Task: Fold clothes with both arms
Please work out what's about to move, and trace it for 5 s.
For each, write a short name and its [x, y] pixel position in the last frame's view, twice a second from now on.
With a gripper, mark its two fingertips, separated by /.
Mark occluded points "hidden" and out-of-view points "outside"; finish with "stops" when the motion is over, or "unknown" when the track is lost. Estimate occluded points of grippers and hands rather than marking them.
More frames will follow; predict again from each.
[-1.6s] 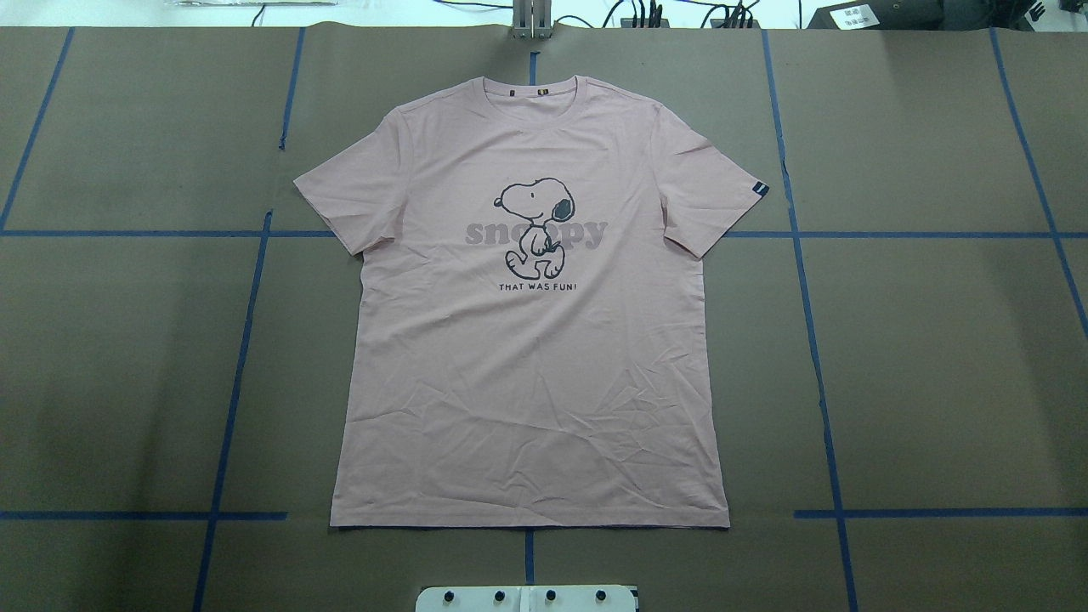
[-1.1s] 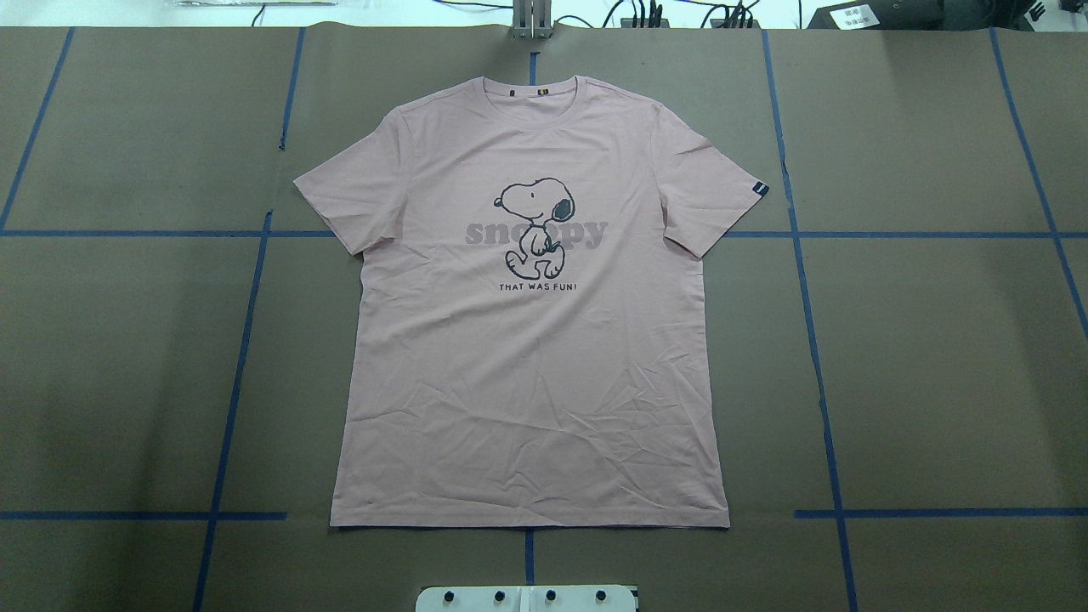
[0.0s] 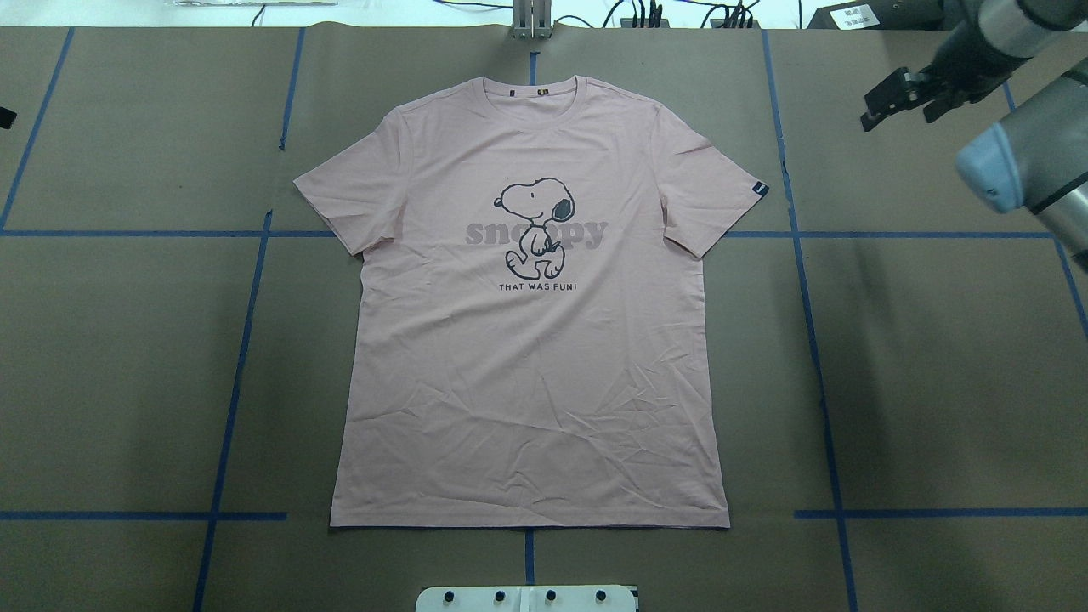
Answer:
robot's left gripper: outside/[8, 120] [23, 97]/[73, 126] [48, 98]/[100, 123] [52, 97]/[104, 121] [51, 97]/[103, 122] [51, 98]/[103, 122] [50, 99]/[102, 123] [49, 101]/[101, 125] [48, 105]/[99, 129] [50, 105]/[101, 129] [109, 123]/[162, 135]
robot's right gripper: [869, 126]/[927, 118] [764, 161]/[818, 160] [733, 180]/[786, 179] [734, 185]/[783, 183] [735, 185]/[776, 184] [746, 186]/[755, 186] [717, 162]/[718, 162] [653, 141]/[655, 140] [604, 142]/[605, 142] [587, 146]/[594, 145] [563, 175]/[615, 175]

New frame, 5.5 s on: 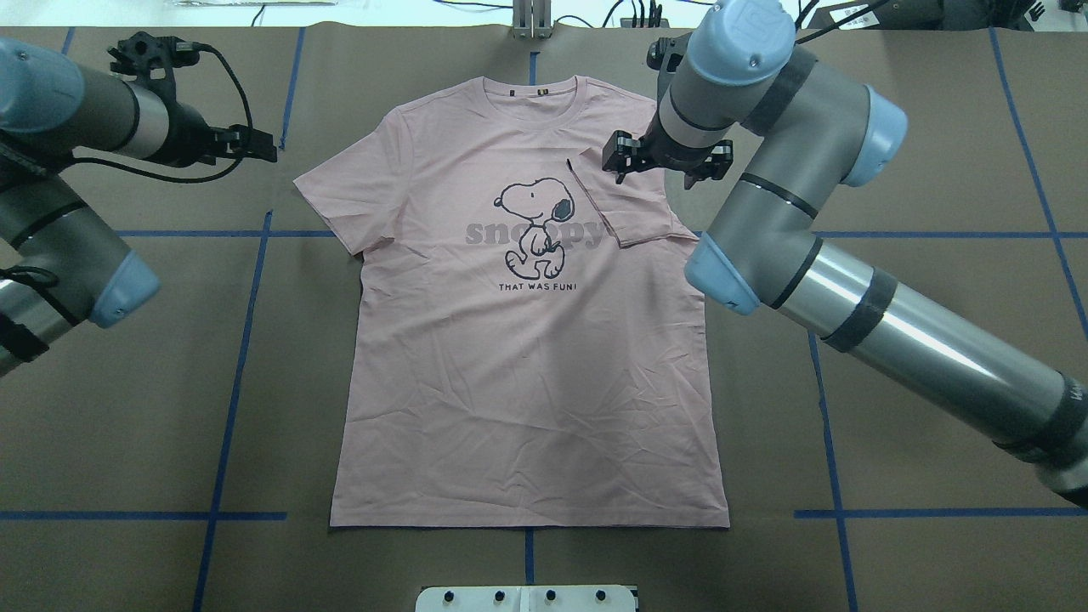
robot's left gripper: [221, 159]/[277, 157] [267, 178]/[323, 175] [279, 183]/[334, 180] [287, 182]/[332, 181] [314, 180]/[317, 180] [354, 167]/[355, 167] [447, 163]/[448, 163] [467, 167]/[467, 167] [481, 166]/[483, 166] [480, 175]/[528, 152] [443, 210]/[499, 184]
robot's right gripper: [622, 179]/[685, 184] [693, 182]/[759, 184] [700, 183]/[766, 185] [699, 184]/[765, 185] [698, 187]/[763, 189] [697, 191]/[762, 192] [698, 191]/[763, 192] [698, 192]/[763, 194] [698, 193]/[764, 195] [701, 204]/[766, 205] [707, 295]/[775, 297]

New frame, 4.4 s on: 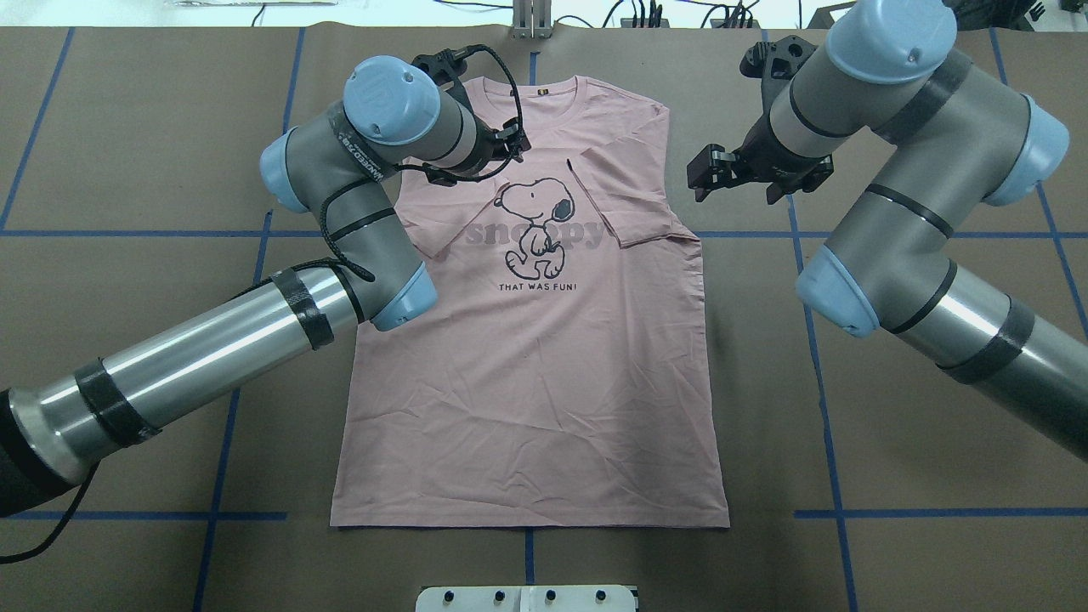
robot's left gripper: [482, 173]/[519, 156] [456, 199]/[512, 173] [393, 246]/[455, 228] [347, 284]/[413, 269] [344, 290]/[410, 275] [344, 292]/[410, 278] [345, 294]/[411, 280] [346, 301]/[412, 287] [326, 374]/[392, 360] [313, 471]/[379, 451] [315, 507]/[381, 488]
robot's right gripper: [699, 197]/[765, 199] [709, 267]/[776, 268] [688, 383]/[757, 391] [684, 485]/[752, 495] [693, 505]/[759, 514] [691, 510]/[754, 518] [695, 511]/[730, 516] [712, 509]/[713, 510] [707, 502]/[708, 502] stops

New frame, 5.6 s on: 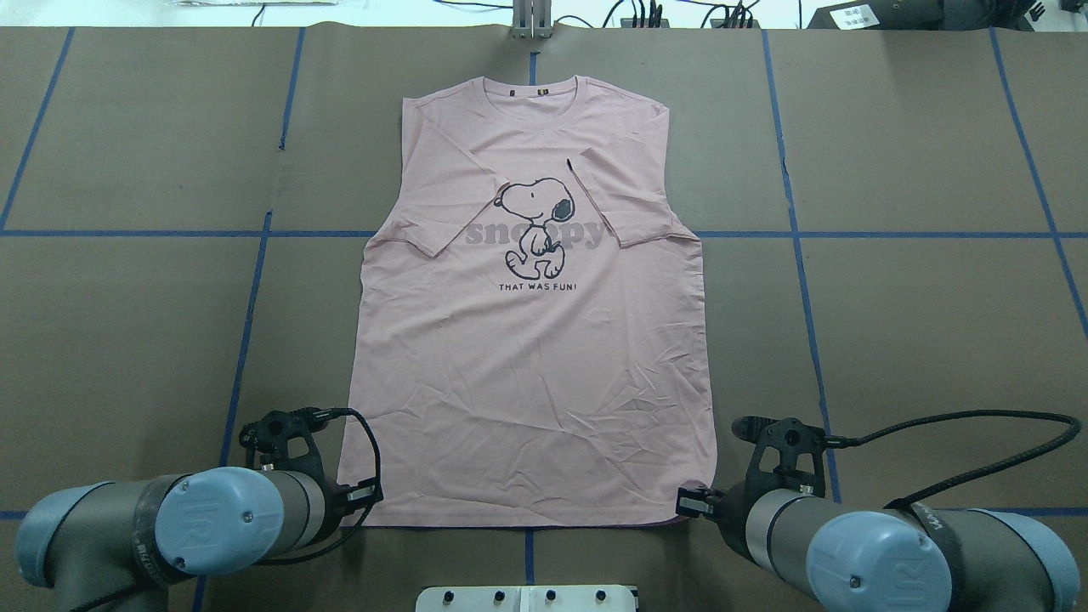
pink Snoopy T-shirt: [530, 311] [530, 311] [531, 343] [532, 394] [534, 433] [535, 405] [530, 343] [532, 314] [532, 301] stops
robot's left gripper: [332, 506]/[369, 495] [353, 500]/[354, 500] [352, 509]/[353, 509] [322, 574]/[323, 573] outside [333, 542]/[335, 542] [328, 397]/[330, 397] [337, 298]/[338, 298] [343, 226]/[344, 226] [352, 213]/[353, 212] [359, 209]/[360, 209]
robot's right gripper: [701, 495]/[702, 495] [701, 491]/[703, 492] [711, 498]/[713, 498] [752, 585]/[753, 585] outside [751, 530]/[752, 530] [725, 360]/[727, 360] [714, 237]/[715, 237] [696, 185]/[697, 185] [684, 177]/[685, 176] [674, 168]/[675, 168]

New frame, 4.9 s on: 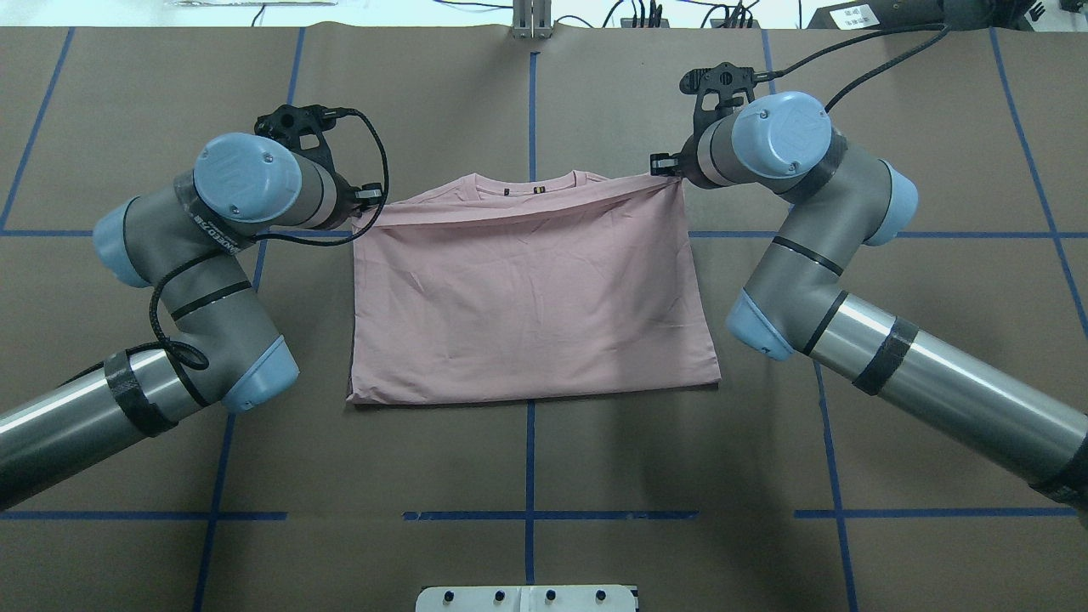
pink Snoopy T-shirt: [532, 292] [532, 292] [532, 292] [532, 292] [532, 292] [532, 292] [532, 292] [532, 292] [535, 295] [580, 356] [616, 443]
robot's left gripper: [357, 209]/[358, 209] [356, 208]/[375, 204] [344, 203]/[404, 189] [354, 205]/[416, 189] [371, 226]/[432, 208] [376, 230]/[437, 212] [378, 232]/[440, 213] [378, 232]/[439, 214] [381, 232]/[443, 214] stops
robot's right gripper: [675, 169]/[676, 169] [654, 168]/[690, 167] [649, 195]/[706, 201] [671, 280]/[731, 293] [676, 343]/[736, 357] [680, 359]/[738, 371] [684, 373]/[727, 382] [693, 378]/[706, 381] [703, 384]/[704, 384] [736, 497]/[737, 497] outside

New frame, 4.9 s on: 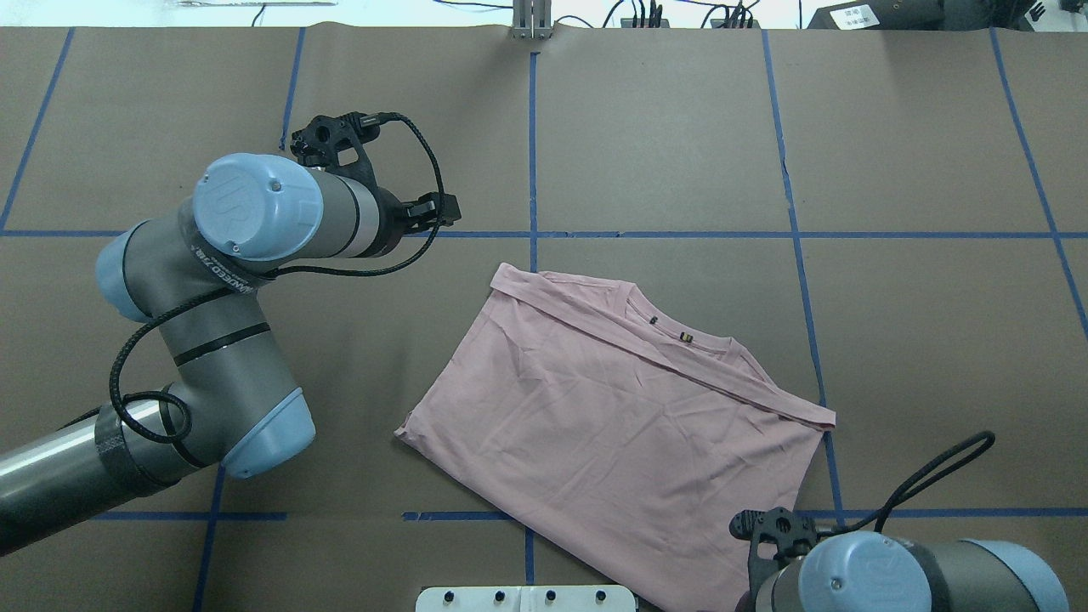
pink Snoopy T-shirt: [615, 442] [617, 446] [619, 450] [619, 450] [619, 450] [619, 450] [622, 448] [624, 446] [599, 417] [570, 386] [546, 359]
robot's left gripper: [385, 235]/[447, 217] [391, 247]/[453, 229] [396, 348]/[456, 323] [403, 436]/[461, 404] [391, 452]/[449, 420] [390, 454]/[445, 424] [404, 447]/[435, 431] [417, 426]/[419, 426] [398, 353]/[399, 353] [400, 253]/[401, 253] [427, 182]/[428, 182]
robot's right gripper: outside outside [659, 501]/[729, 526] [651, 408]/[718, 440] [651, 400]/[717, 433] [651, 398]/[717, 431] [652, 397]/[718, 430] [651, 396]/[718, 429] [651, 392]/[717, 426] [654, 386]/[719, 419] [658, 376]/[723, 411]

